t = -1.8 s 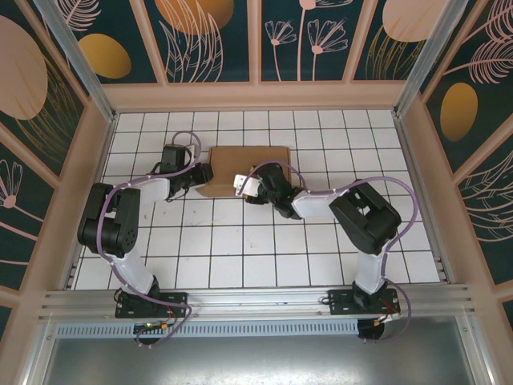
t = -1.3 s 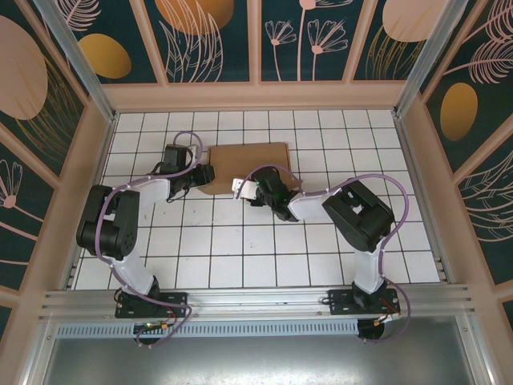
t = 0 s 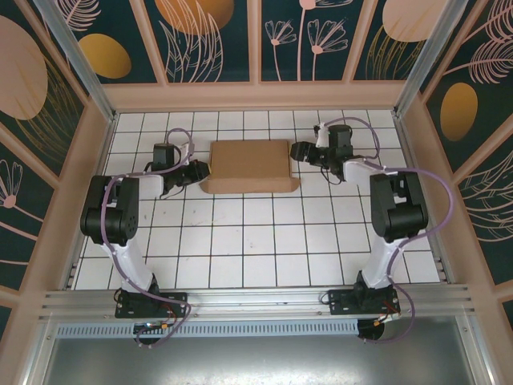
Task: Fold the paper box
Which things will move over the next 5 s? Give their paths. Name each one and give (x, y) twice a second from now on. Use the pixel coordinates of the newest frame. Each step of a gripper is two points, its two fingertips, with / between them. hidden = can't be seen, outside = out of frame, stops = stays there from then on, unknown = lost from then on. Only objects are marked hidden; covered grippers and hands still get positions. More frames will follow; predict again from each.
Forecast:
robot's left gripper: (208, 171)/(209, 170) (207, 170)/(208, 170) (204, 169)/(205, 169) (203, 169)/(203, 169) (199, 169)/(199, 169) (193, 172)/(198, 169) (213, 161)/(225, 166) (219, 172)/(229, 185) (218, 167)/(224, 183) (217, 168)/(220, 183) (219, 167)/(220, 175)
robot's right gripper: (291, 150)/(306, 153) (283, 160)/(294, 168) (281, 167)/(287, 174) (281, 167)/(290, 177) (278, 167)/(288, 177) (270, 167)/(274, 175) (276, 172)/(279, 181) (276, 167)/(277, 176) (275, 165)/(276, 174) (273, 169)/(273, 178) (268, 170)/(268, 183)

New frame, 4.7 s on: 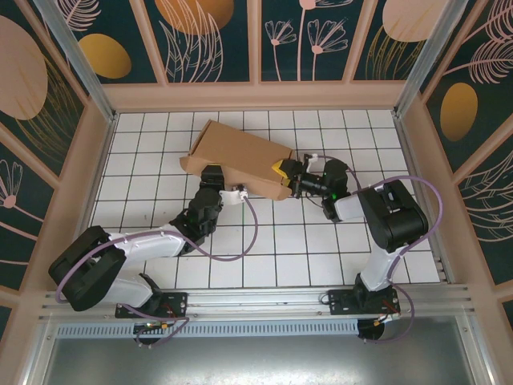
brown cardboard box: (240, 160) (242, 171) (243, 177) (247, 179) (250, 176) (251, 176) (252, 176) (252, 176) (253, 177) (254, 182) (255, 188)
robot's left gripper: (218, 165)/(219, 176) (220, 170)/(220, 178) (218, 176)/(219, 184) (222, 175)/(223, 183) (233, 190)/(234, 202) (232, 175)/(240, 196) (240, 178)/(246, 204) (246, 168)/(249, 193) (254, 165)/(256, 177) (251, 161)/(252, 170) (252, 181)/(253, 196)
robot's right gripper: (273, 168)/(273, 177) (268, 170)/(267, 184) (270, 177)/(270, 189) (283, 175)/(283, 192) (285, 184)/(284, 195) (285, 191)/(284, 199) (286, 187)/(286, 195) (286, 187)/(286, 195) (286, 186)/(286, 194) (299, 160)/(303, 170) (309, 159)/(319, 167)

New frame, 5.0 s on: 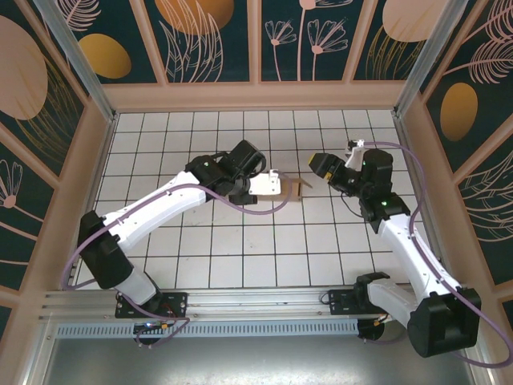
brown cardboard box: (255, 188) (255, 196) (256, 204) (255, 204) (254, 204) (256, 203) (256, 202) (252, 201) (251, 199) (259, 198) (260, 193)
robot's left gripper: (252, 180)/(253, 195) (258, 192)/(258, 214) (259, 183)/(260, 212) (260, 181)/(262, 211) (258, 172)/(263, 203) (221, 163)/(246, 179) (199, 176)/(227, 178) (194, 187)/(219, 183) (194, 193)/(217, 186) (207, 190)/(225, 184) (220, 176)/(237, 172)
robot's right gripper: (309, 159)/(319, 167) (306, 166)/(316, 174) (303, 170)/(315, 175) (297, 178)/(311, 180) (293, 189)/(307, 190) (295, 190)/(310, 191) (296, 190)/(311, 190) (292, 187)/(308, 185) (289, 177)/(304, 175) (293, 178)/(309, 178) (303, 184)/(316, 190)

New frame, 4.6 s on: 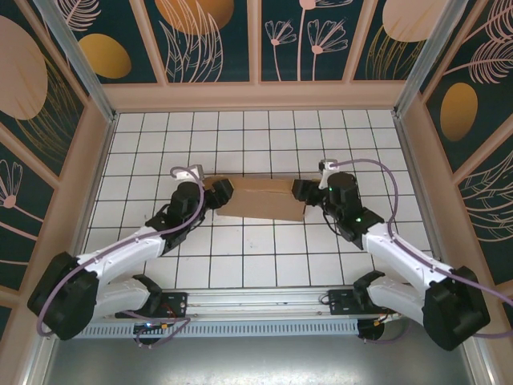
brown cardboard box: (261, 198) (259, 192) (258, 185) (258, 179) (256, 177) stops
robot's left gripper: (210, 187)/(228, 182) (218, 175)/(236, 172) (200, 182)/(217, 177) (215, 169)/(230, 166) (209, 166)/(224, 162) (201, 166)/(223, 160) (189, 156)/(214, 150) (186, 130)/(218, 139) (184, 138)/(206, 156) (194, 149)/(204, 163) (196, 152)/(201, 159)
robot's right gripper: (296, 181)/(311, 181) (301, 182)/(314, 188) (281, 159)/(291, 164) (297, 157)/(306, 162) (292, 155)/(301, 159) (290, 147)/(301, 152) (301, 137)/(316, 142) (303, 134)/(316, 128) (294, 152)/(304, 135) (300, 156)/(309, 140) (302, 155)/(310, 143)

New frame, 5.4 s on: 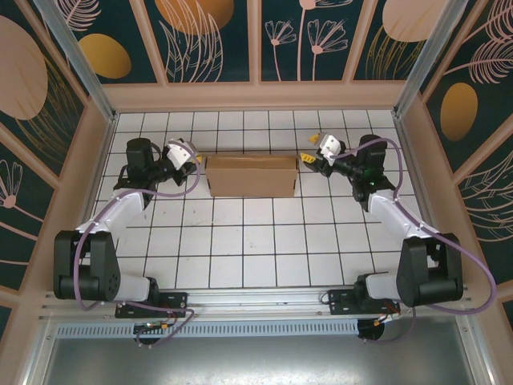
robot's right gripper: (302, 153)/(309, 141) (301, 160)/(307, 146) (299, 160)/(303, 152) (298, 159)/(300, 155) (299, 159)/(301, 154) (301, 159)/(303, 155) (300, 157)/(300, 157) (295, 154)/(295, 154) (296, 142)/(296, 142) (295, 146)/(296, 145) (297, 151)/(298, 151)

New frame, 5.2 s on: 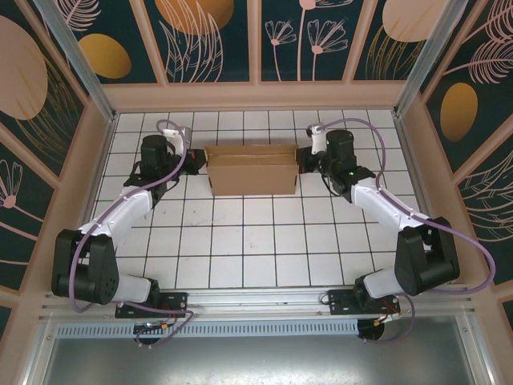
robot's left gripper: (205, 153)/(205, 153) (205, 154)/(205, 154) (204, 156)/(204, 156) (204, 158)/(204, 158) (204, 159)/(204, 159) stops

